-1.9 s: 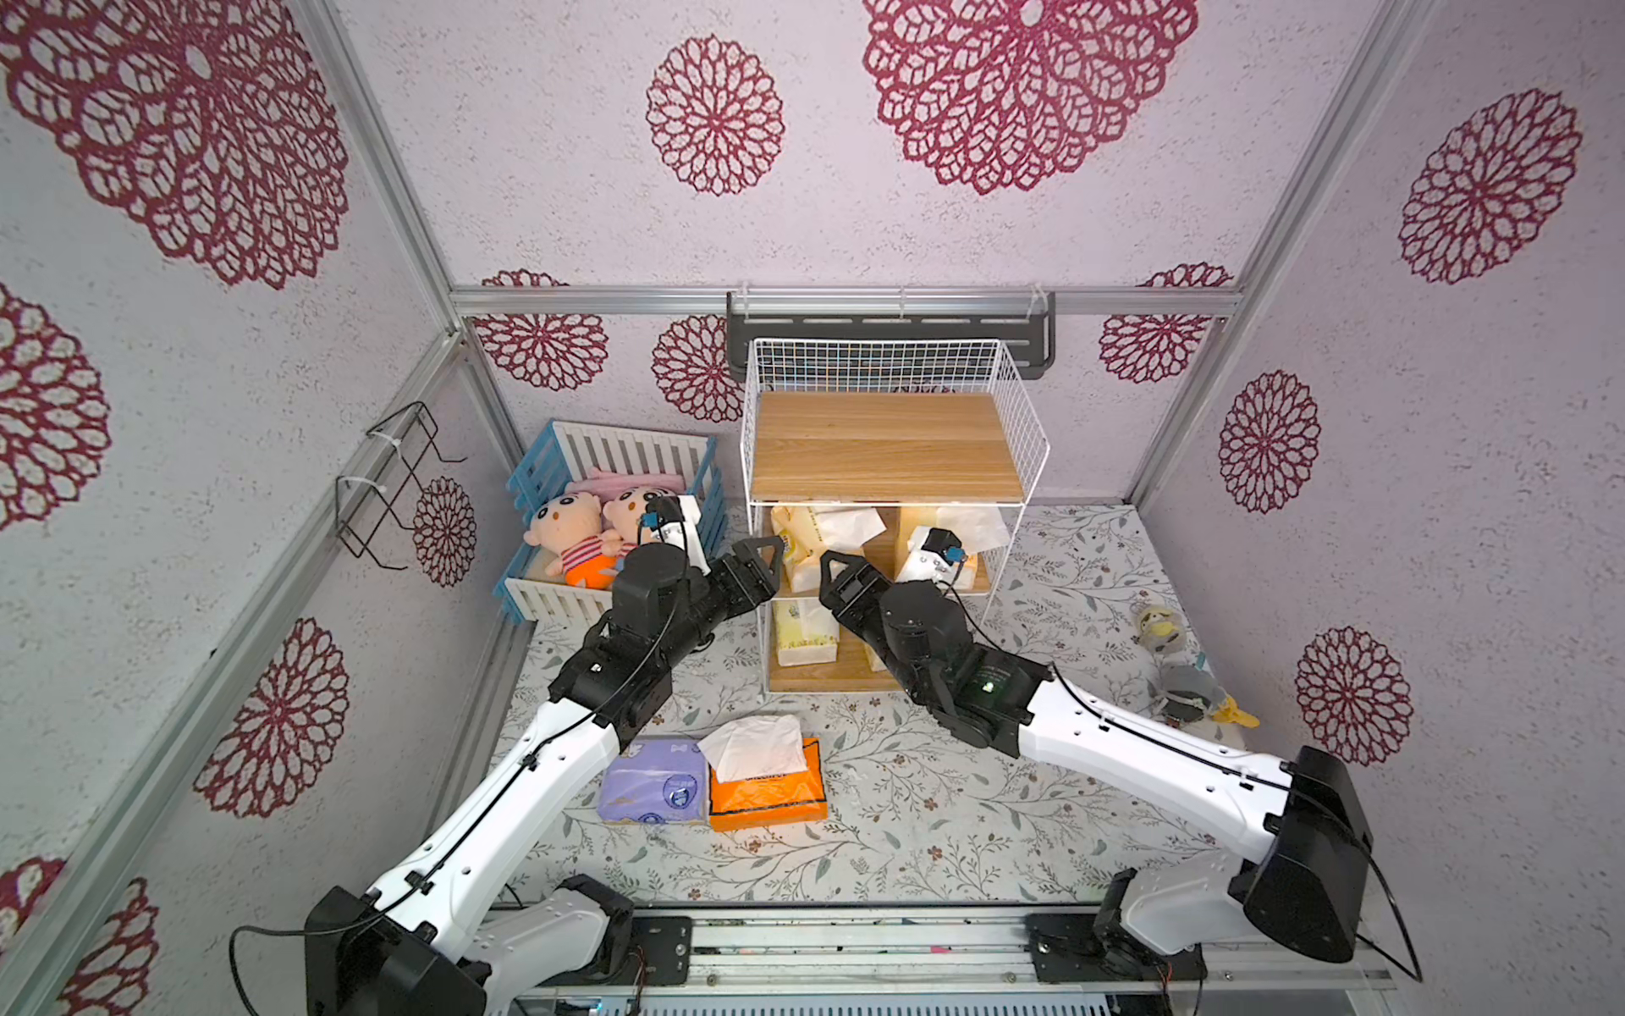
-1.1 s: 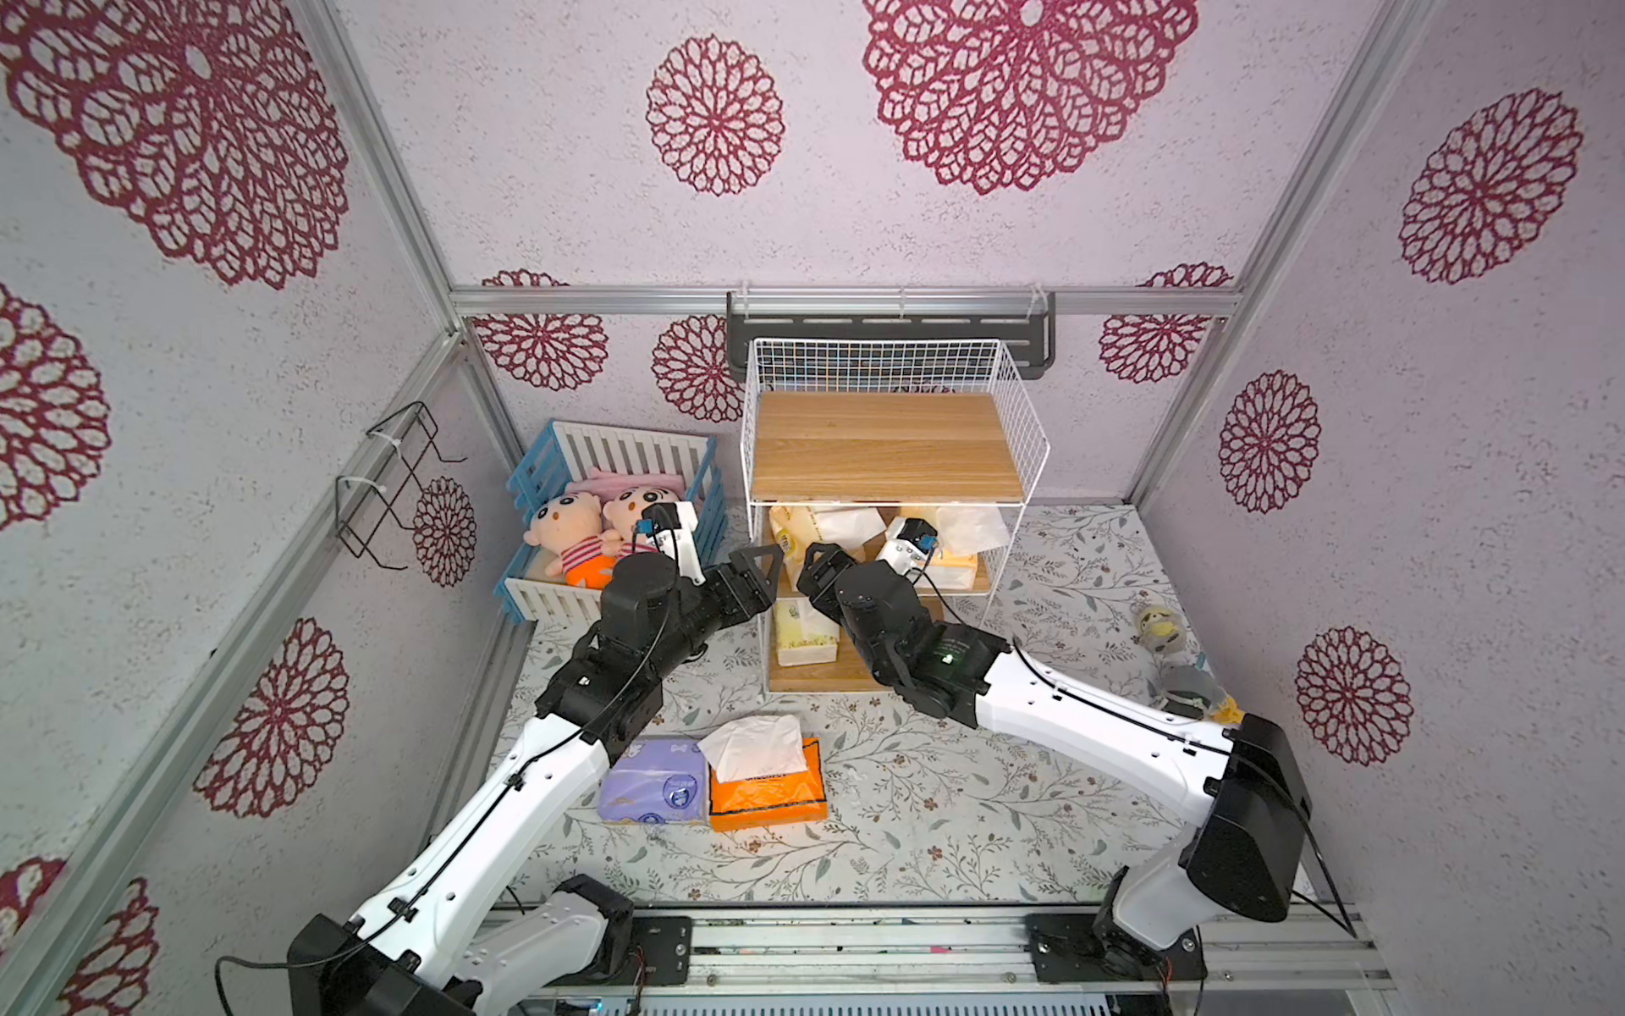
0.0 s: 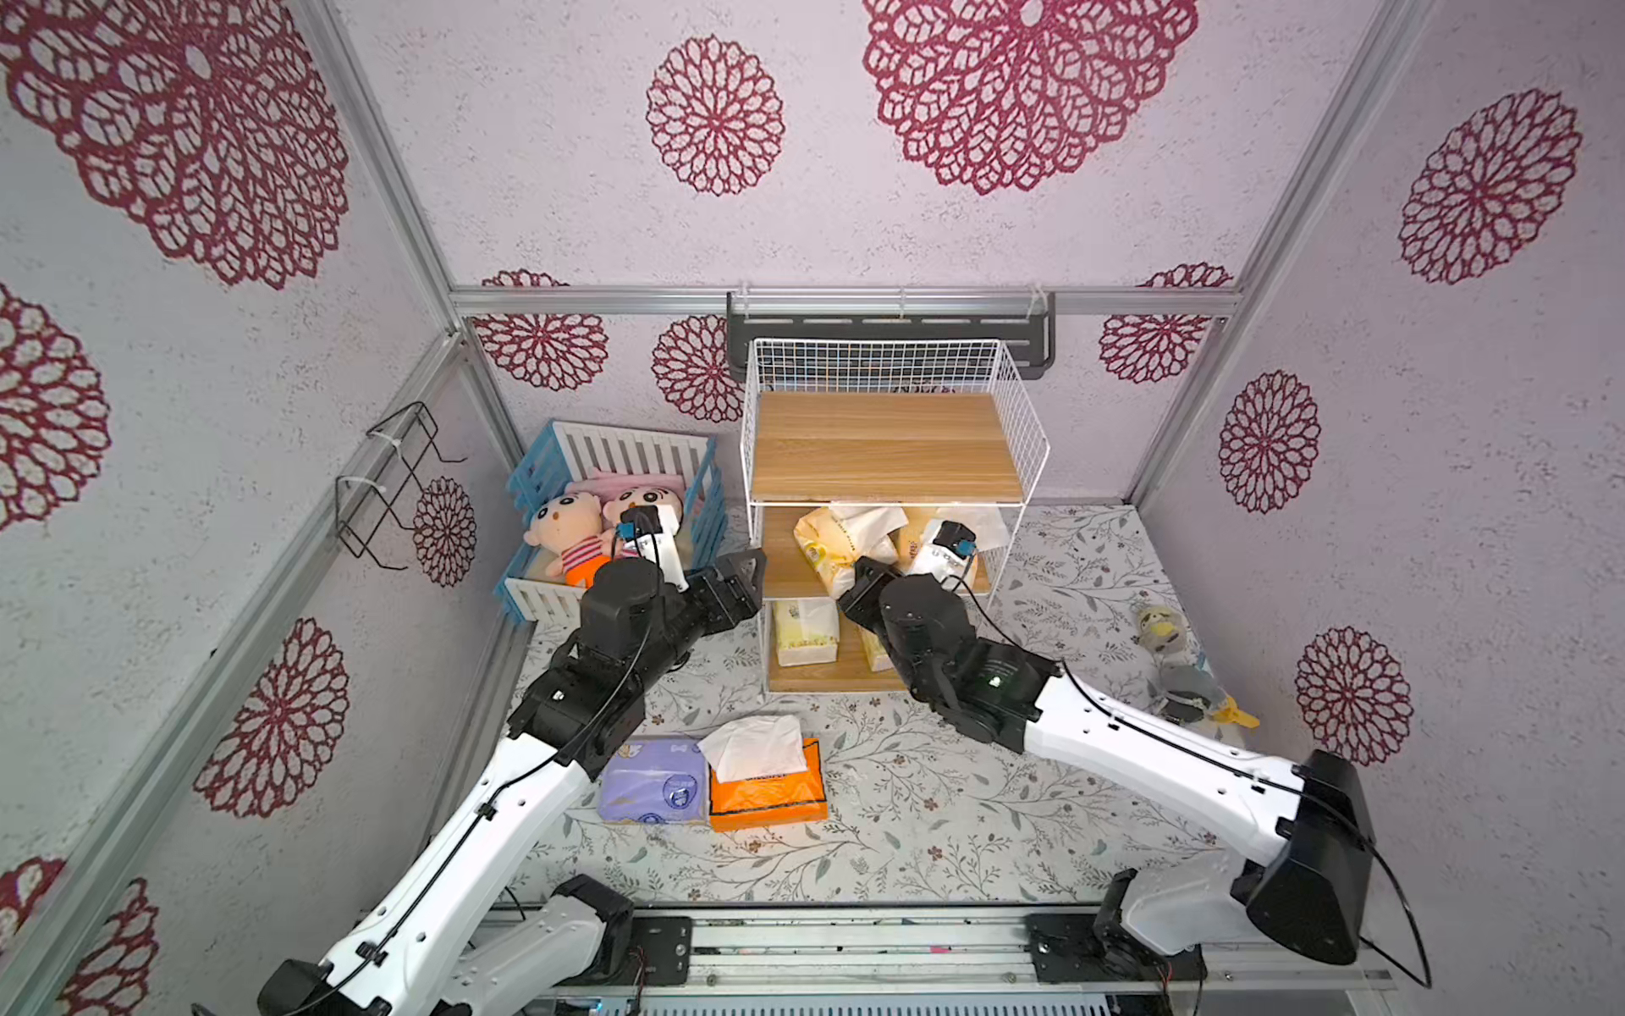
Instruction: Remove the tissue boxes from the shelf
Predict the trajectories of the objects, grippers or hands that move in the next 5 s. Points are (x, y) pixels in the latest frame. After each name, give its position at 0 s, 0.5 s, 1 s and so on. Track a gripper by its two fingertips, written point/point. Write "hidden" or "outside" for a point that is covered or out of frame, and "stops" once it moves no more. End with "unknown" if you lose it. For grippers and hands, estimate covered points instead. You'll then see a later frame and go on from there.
pale orange tissue pack: (845, 546) (878, 599) (877, 682) (882, 718) (887, 753) (889, 770) (884, 771) (878, 765) (876, 762) (876, 762) (859, 746)
robot's left gripper: (713, 572)/(763, 555) (693, 560)/(743, 539) (680, 553)/(730, 530) (685, 557)/(735, 535) (718, 560)/(767, 540) (719, 570)/(772, 550) (708, 578)/(766, 558) (707, 579)/(767, 558) (714, 580)/(775, 559) (704, 589)/(766, 568) (704, 591)/(765, 571)
robot's right gripper: (862, 561)/(863, 561) (914, 625)/(916, 626) (915, 718)/(917, 718) (913, 767)/(915, 767) (916, 781)/(950, 789) (929, 775)/(967, 786) (905, 747)/(941, 756) (882, 710)/(917, 716) (936, 738)/(970, 748) (944, 773)/(967, 780) (888, 724)/(918, 731)

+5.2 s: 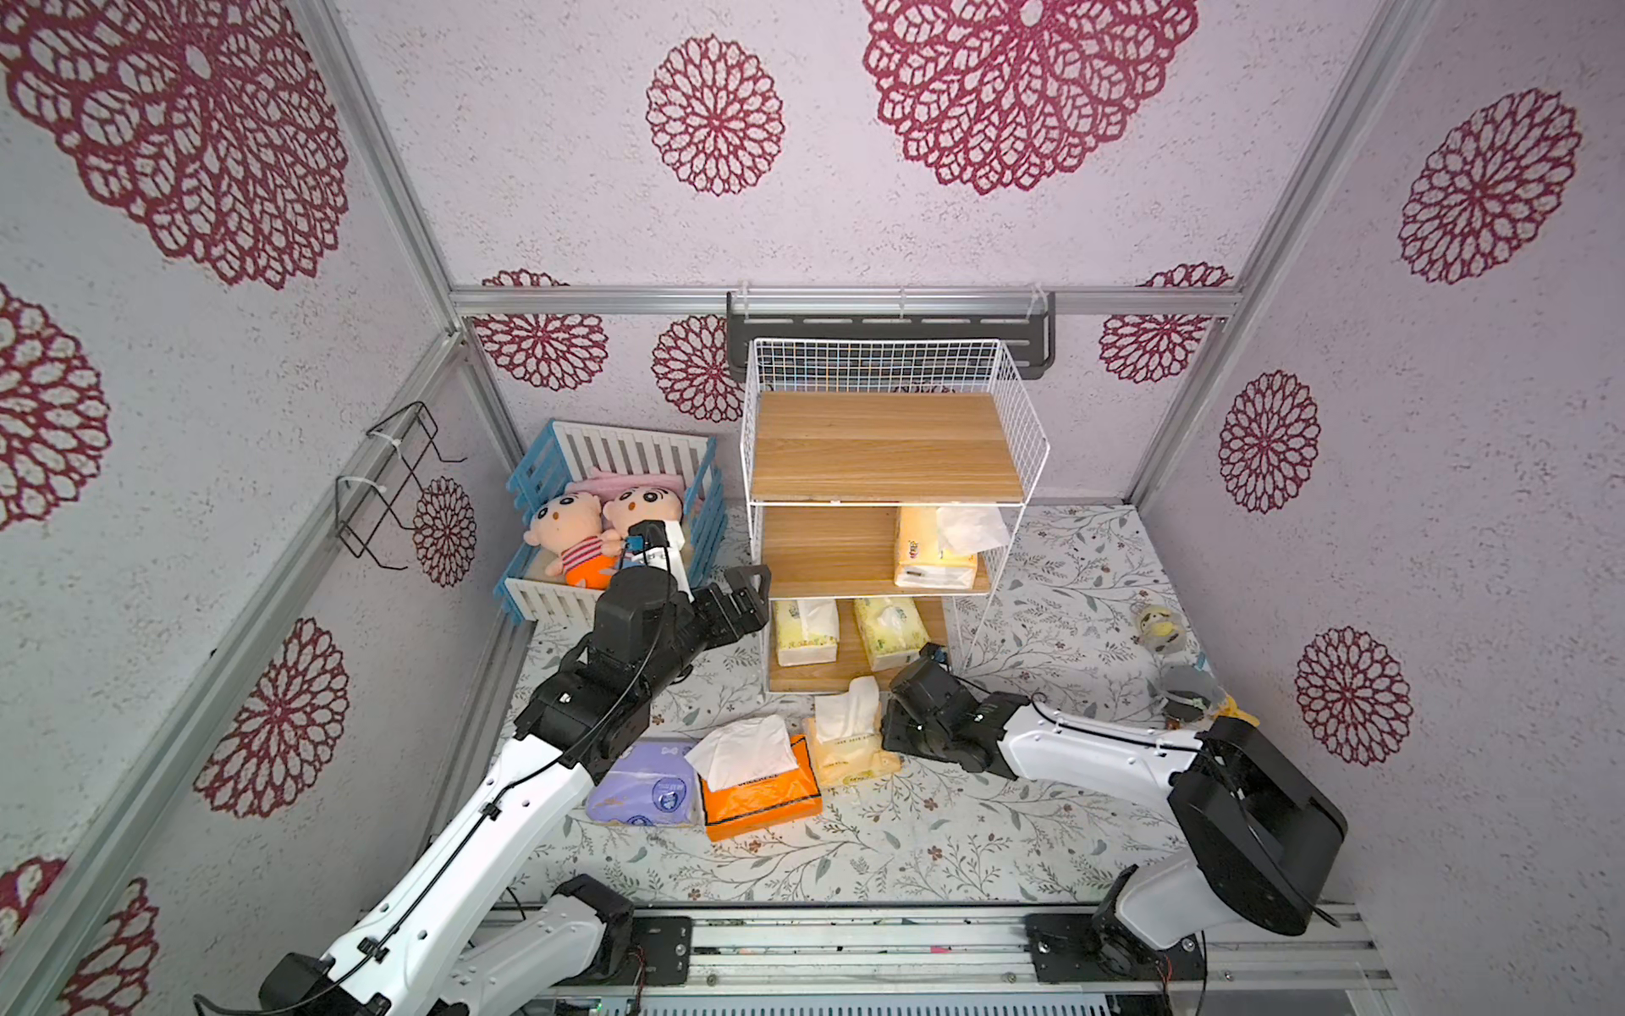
pale orange tissue pack: (939, 544) (939, 544) (939, 544) (939, 544) (939, 544) (939, 544) (937, 541) (929, 546) (934, 554) (932, 589) (924, 706)
robot's left gripper: (707, 592)/(767, 572) (711, 582)/(771, 560) (727, 565)/(786, 547) (733, 565)/(781, 554) (735, 559)/(783, 550) (736, 566)/(788, 555) (744, 565)/(793, 557) (746, 565)/(794, 556) (745, 565)/(793, 555) (741, 560)/(789, 548) (728, 550)/(777, 537)
robot's right gripper: (881, 727)/(912, 733) (907, 709)/(941, 718) (973, 647)/(1000, 662) (946, 591)/(975, 617) (923, 546)/(954, 576) (933, 548)/(969, 579) (935, 556)/(960, 577) (956, 561)/(958, 562) (958, 587)/(959, 588) (967, 626)/(969, 627) (970, 709)/(971, 709)

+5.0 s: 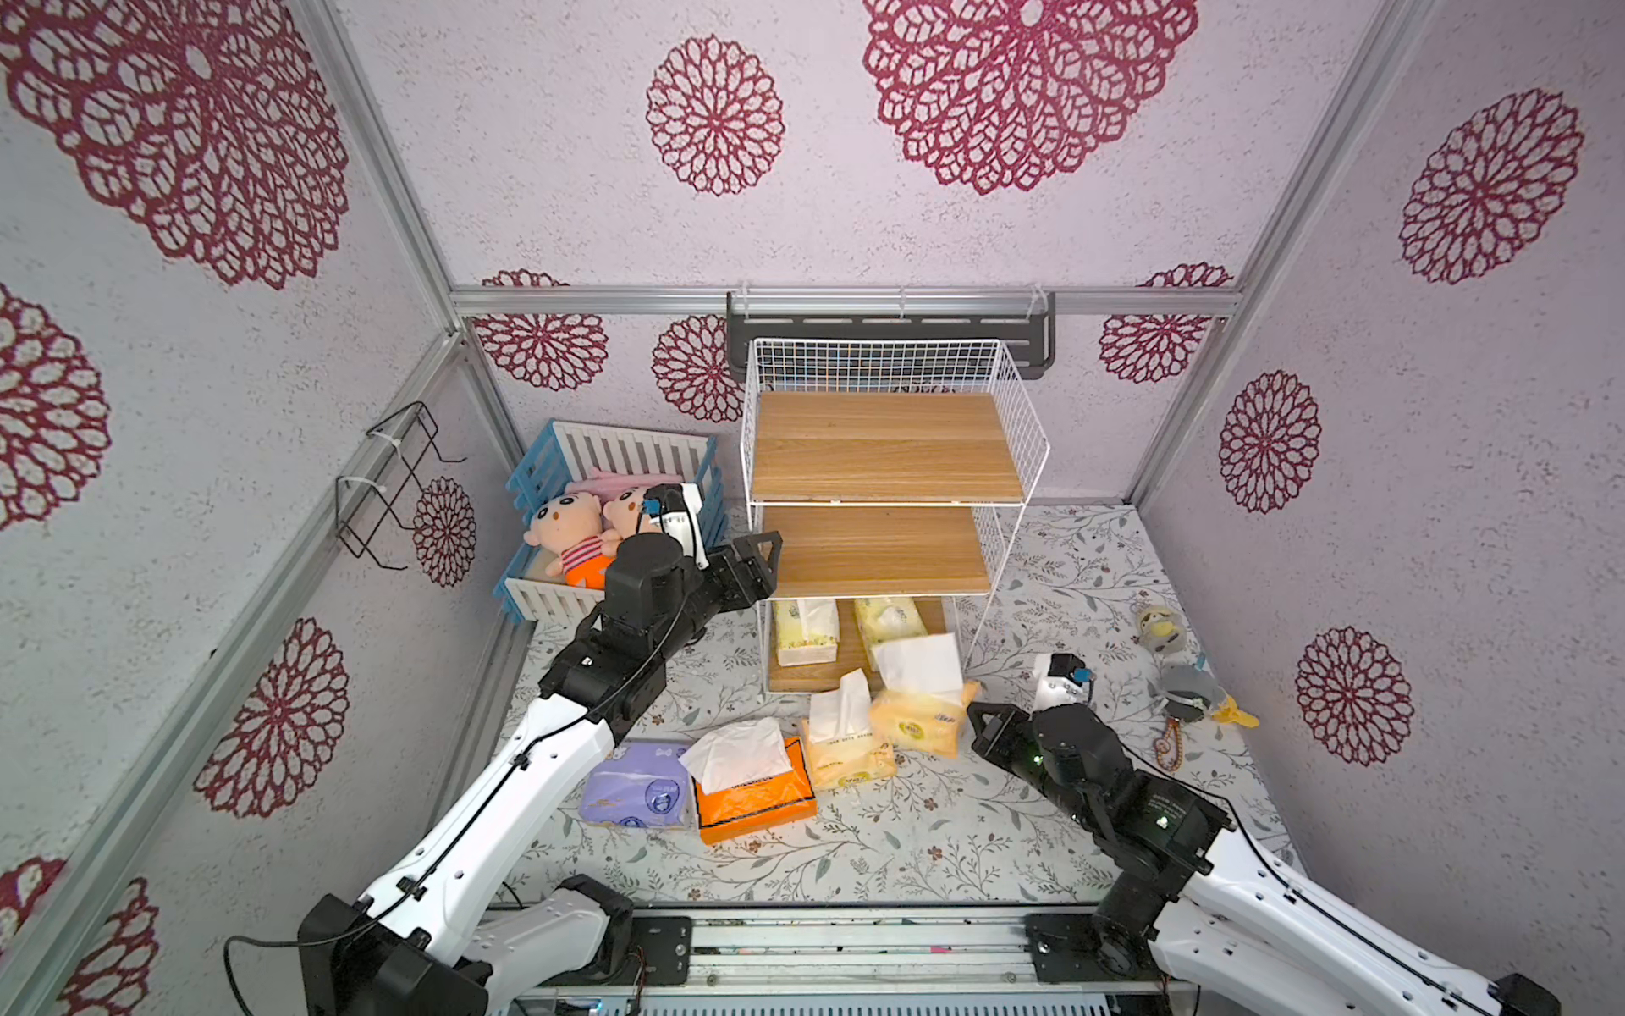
pale orange tissue pack: (924, 706) (972, 758) (1000, 779) (1003, 774) (998, 771) (999, 748) stops
robot's left gripper: (728, 550)/(777, 537) (727, 554)/(776, 541) (723, 558)/(779, 544) (699, 570)/(762, 554) (694, 578)/(758, 561) (676, 591)/(741, 573) (669, 603)/(732, 581) (667, 616)/(727, 589) (593, 704)/(655, 660) (620, 781)/(667, 723) (635, 788)/(677, 731)
robot's right gripper: (970, 709)/(971, 709) (977, 753)/(985, 758) (899, 751)/(935, 758) (920, 843)/(955, 848) (982, 813)/(1017, 831) (990, 761)/(1027, 777) (985, 705)/(1017, 718) (933, 684)/(955, 696) (885, 720)/(920, 730) (860, 734)/(901, 739) (842, 759)/(883, 760)

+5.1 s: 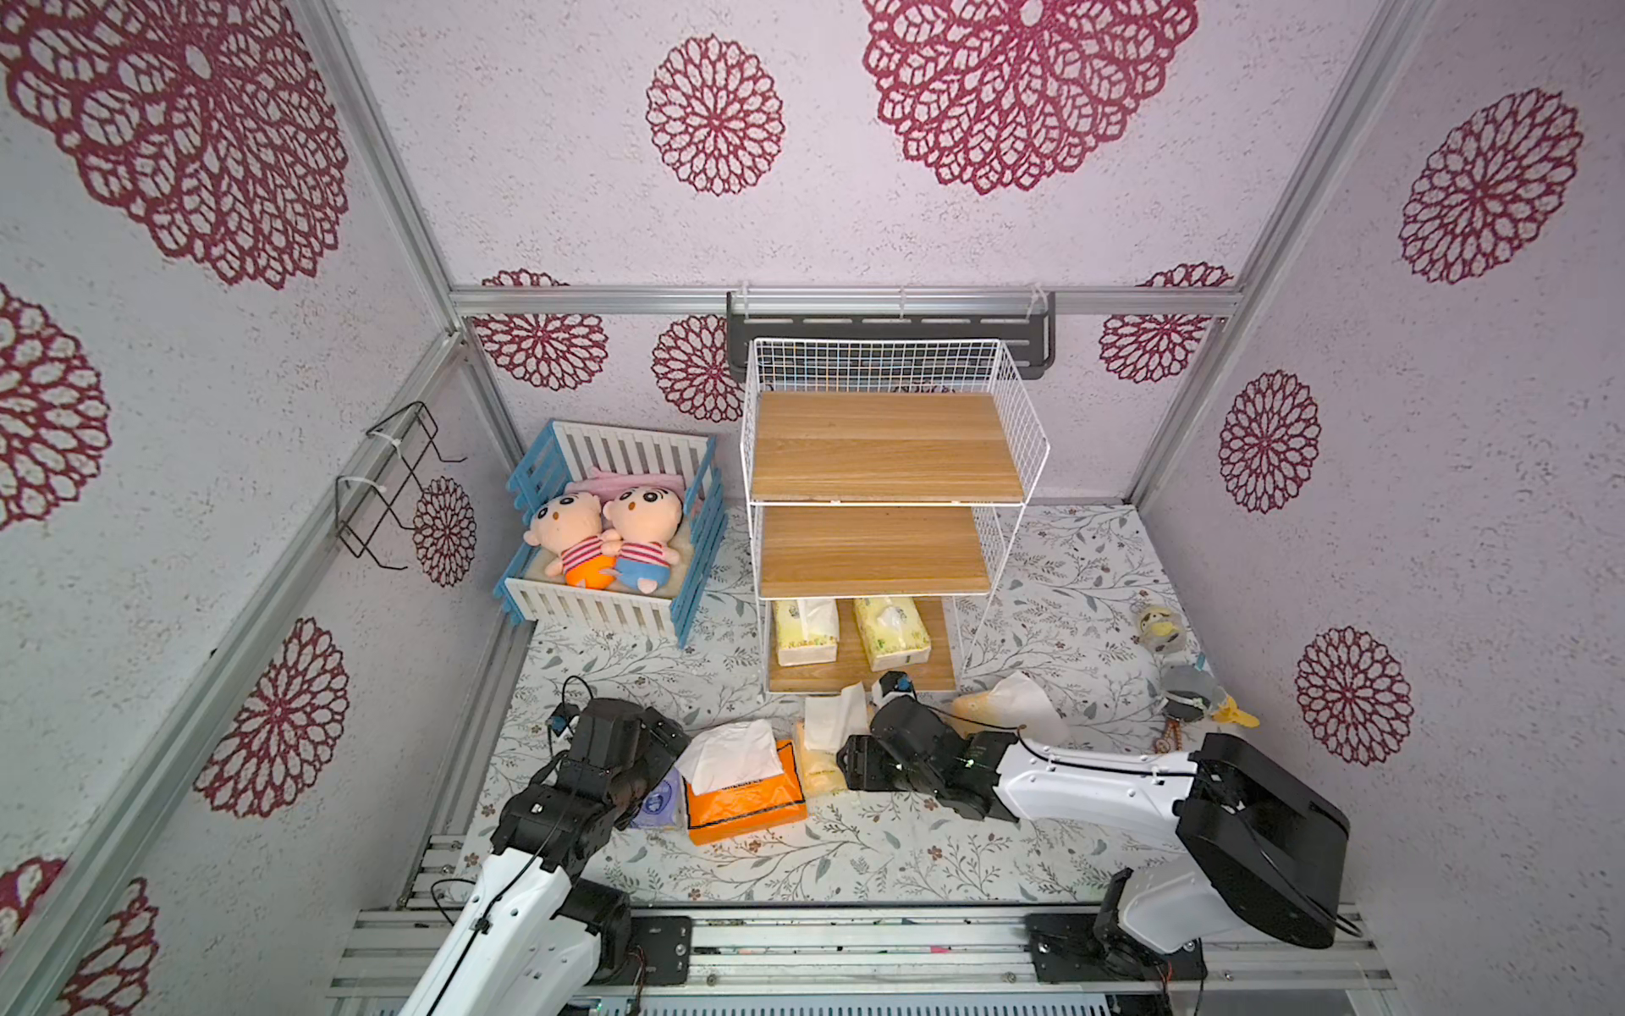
yellow tissue pack: (807, 627) (807, 627) (807, 627) (807, 627) (807, 627) (807, 627) (812, 629) (819, 632) (831, 641) (863, 656) (905, 697)
robot's left gripper: (634, 784)/(677, 728) (632, 683)/(684, 640) (694, 624)/(743, 600) (710, 599)/(759, 579) (712, 595)/(762, 575) (718, 594)/(767, 575) (718, 594)/(767, 575) (717, 587)/(767, 567) (715, 575)/(766, 557) (716, 563)/(768, 545) (721, 559)/(775, 541)
robot's right gripper: (837, 761)/(878, 761) (849, 717)/(888, 723) (874, 680)/(908, 694) (856, 657)/(889, 668) (823, 623)/(856, 633) (809, 622)/(843, 632) (821, 623)/(831, 626) (832, 627)/(839, 629) (856, 639)/(862, 642) (893, 660)/(899, 663) (940, 702)/(947, 705)

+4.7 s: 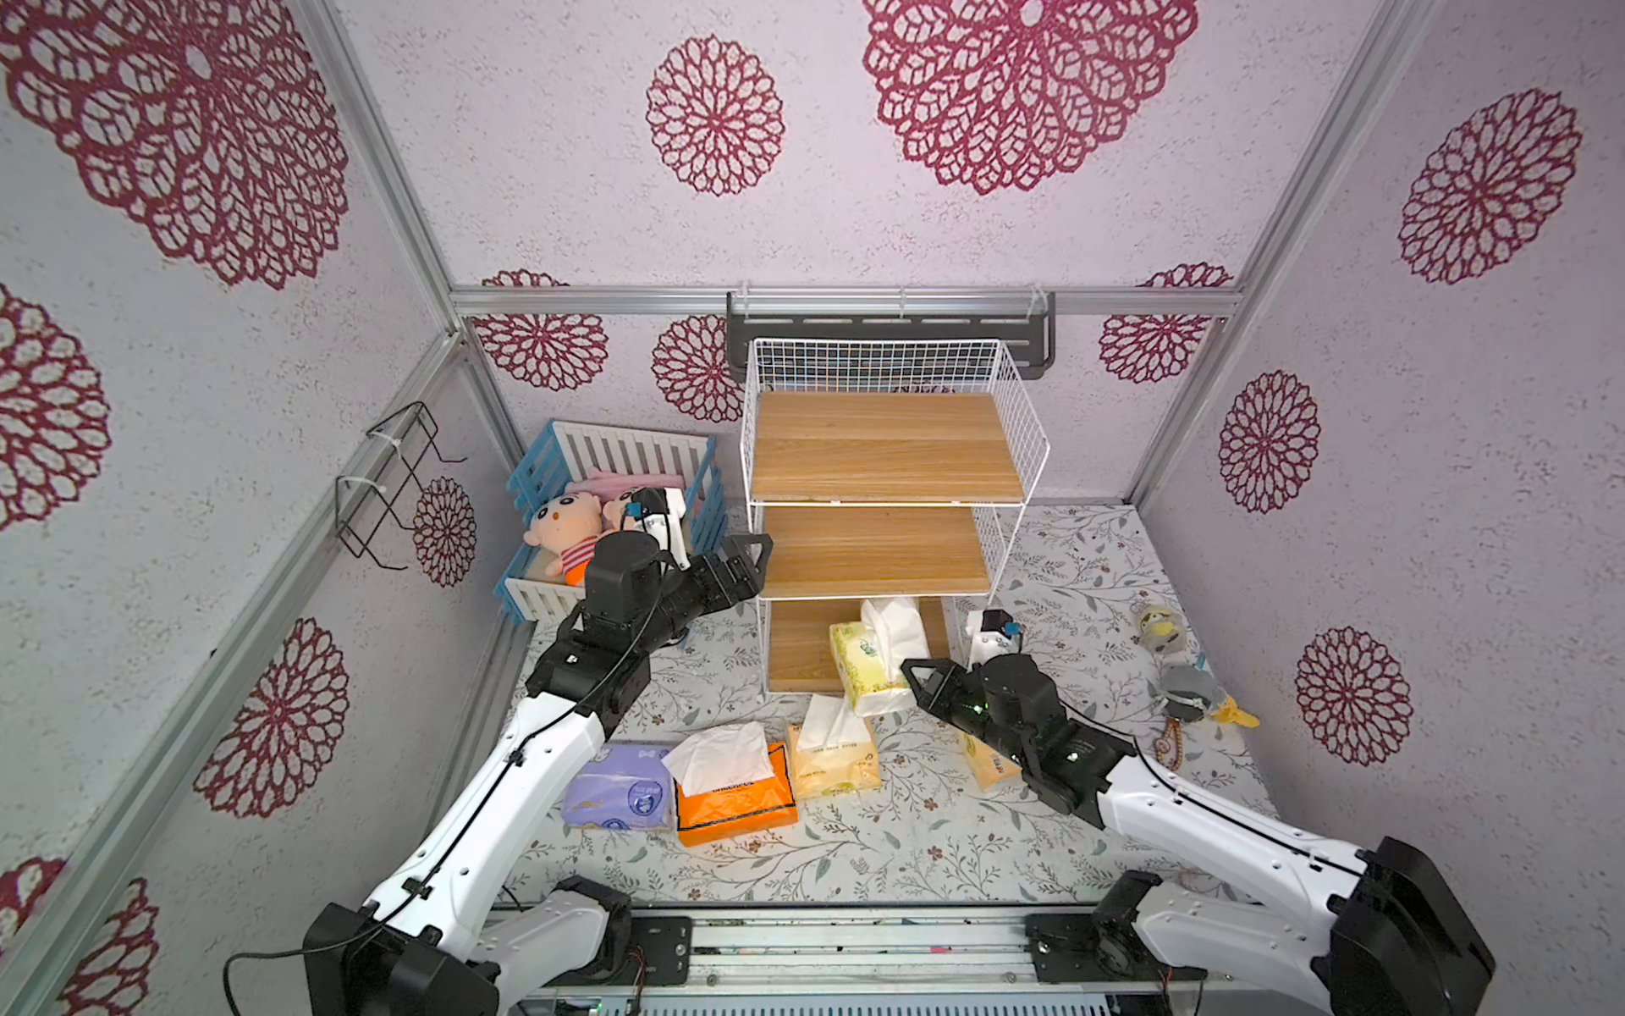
yellow tissue pack: (873, 660) (921, 715) (922, 751) (922, 772) stops
robot's left gripper: (718, 559)/(770, 541) (724, 558)/(779, 540) (734, 553)/(790, 538) (729, 566)/(786, 550) (726, 575)/(783, 560) (731, 576)/(788, 561) (740, 579)/(796, 564) (745, 578)/(801, 563) (741, 575)/(797, 562) (737, 583)/(794, 573) (743, 585)/(800, 578)
robot's right gripper: (905, 665)/(911, 668) (951, 717)/(958, 720) (943, 769)/(952, 772) (946, 725)/(977, 737) (962, 682)/(973, 690) (961, 657)/(967, 662) (958, 645)/(962, 649) (966, 625)/(974, 632) (935, 640)/(957, 655) (920, 632)/(949, 654) (905, 615)/(935, 639)

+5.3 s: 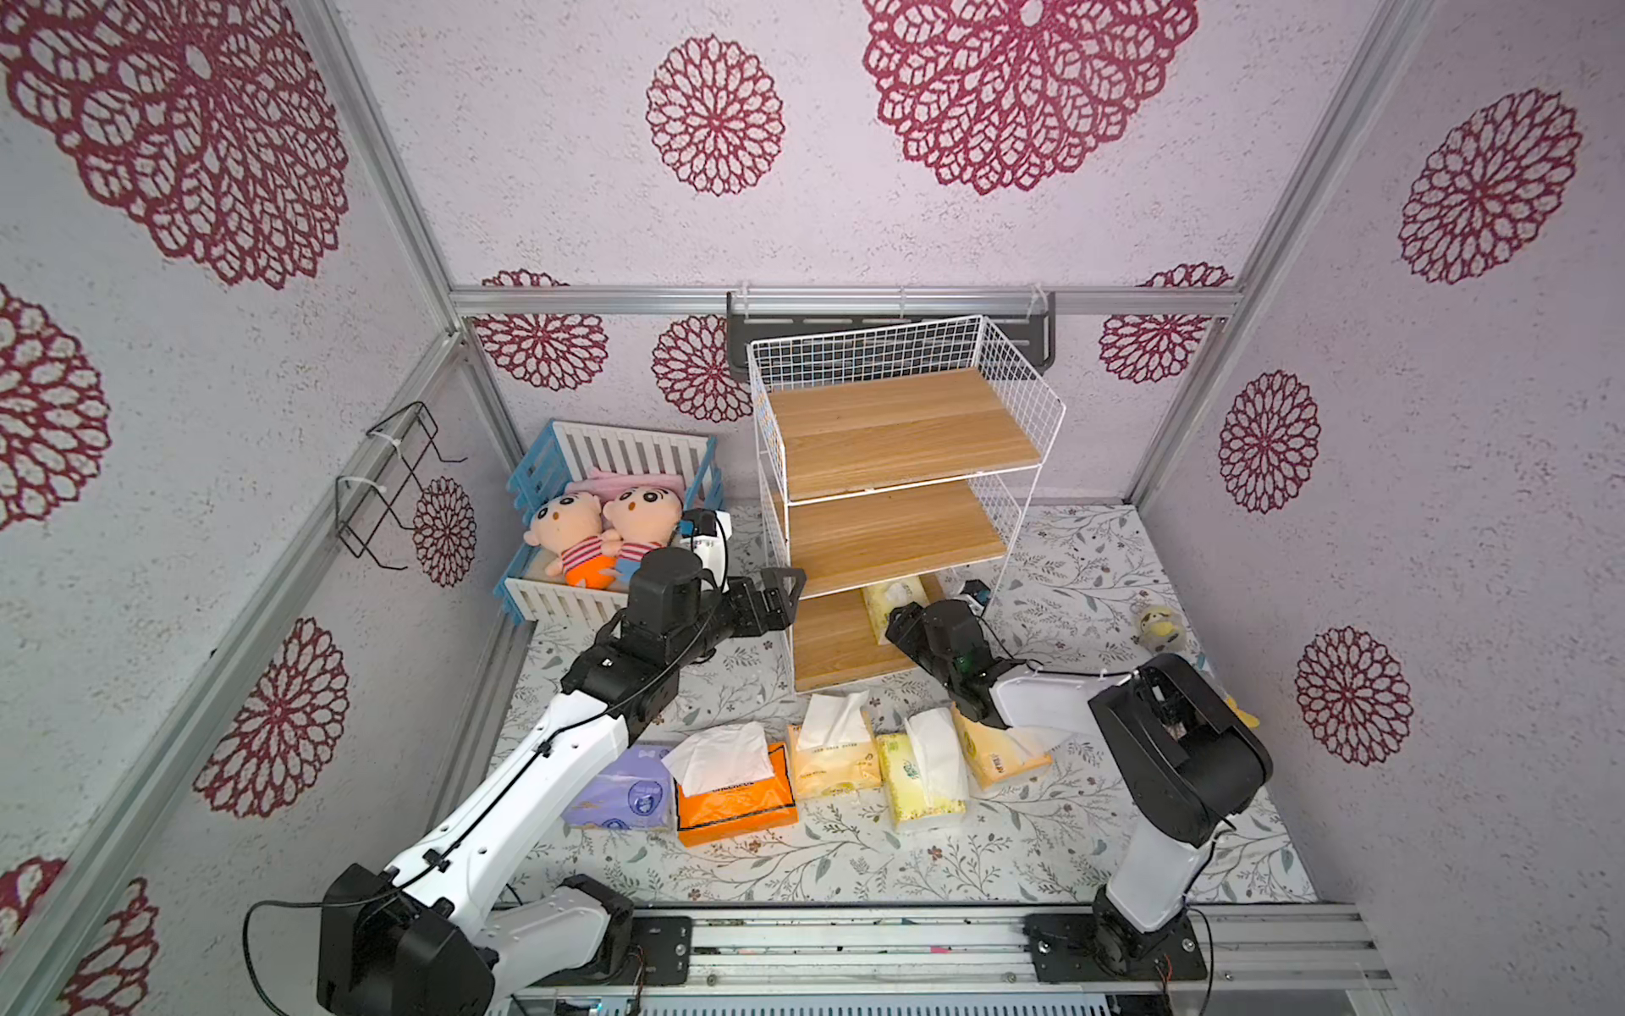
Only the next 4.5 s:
yellow tissue pack: (896, 607) (893, 606) (889, 605) (912, 613) (981, 634) (1079, 663) (1056, 691) stops
robot's left gripper: (748, 583)/(804, 576) (749, 586)/(805, 582) (748, 588)/(805, 585) (745, 584)/(802, 581) (746, 571)/(803, 568) (750, 563)/(806, 563) (748, 567)/(806, 566) (667, 562)/(733, 548) (582, 591)/(653, 574) (565, 611)/(634, 597)
robot's right gripper: (895, 611)/(924, 635) (889, 609)/(911, 628) (899, 618)/(903, 621) (926, 627)/(928, 628) (1004, 665)/(1006, 667) (1098, 689)/(1100, 692) (1068, 715)/(1080, 727) (1055, 625)/(1108, 668) (1032, 571)/(1097, 589) (1053, 597)/(1119, 613)

